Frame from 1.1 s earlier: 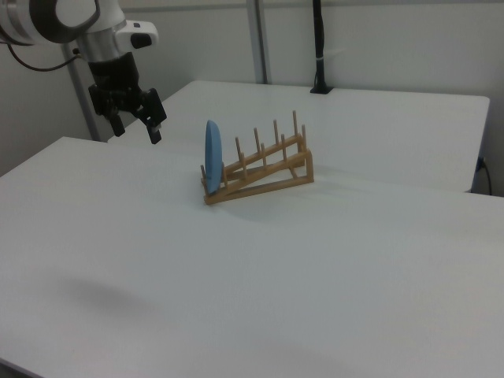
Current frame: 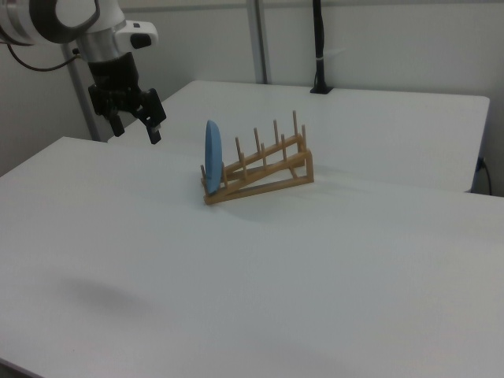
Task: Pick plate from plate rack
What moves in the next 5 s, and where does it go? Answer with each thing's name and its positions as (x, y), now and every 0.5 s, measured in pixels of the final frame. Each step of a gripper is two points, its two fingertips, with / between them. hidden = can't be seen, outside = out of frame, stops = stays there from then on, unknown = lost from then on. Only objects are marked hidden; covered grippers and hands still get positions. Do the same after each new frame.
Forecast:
blue plate: (213, 157) (213, 157) (213, 157) (213, 157) (213, 156) (212, 154) (211, 152) (194, 153) (169, 155) (151, 166) (159, 210)
gripper: (154, 141)/(121, 135) (158, 142)/(119, 141) (183, 131)/(144, 133) (209, 116)/(175, 115) (216, 137)/(187, 136) (220, 143)/(197, 142) (218, 147)/(213, 148) (217, 128)/(215, 128) (199, 114)/(197, 113) (163, 162)/(160, 161) (177, 218)/(174, 216)

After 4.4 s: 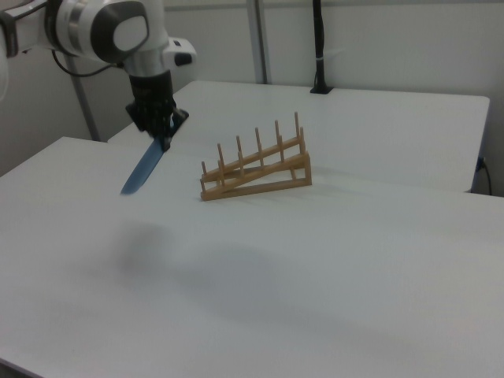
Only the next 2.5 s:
blue plate: (150, 157) (157, 201) (165, 245) (168, 261) (170, 267) (170, 267)
gripper: (165, 149)/(162, 148) (172, 209)/(168, 208) (194, 250)/(190, 249) (200, 266)/(196, 265) (226, 265)/(193, 252) (209, 188)/(173, 173)

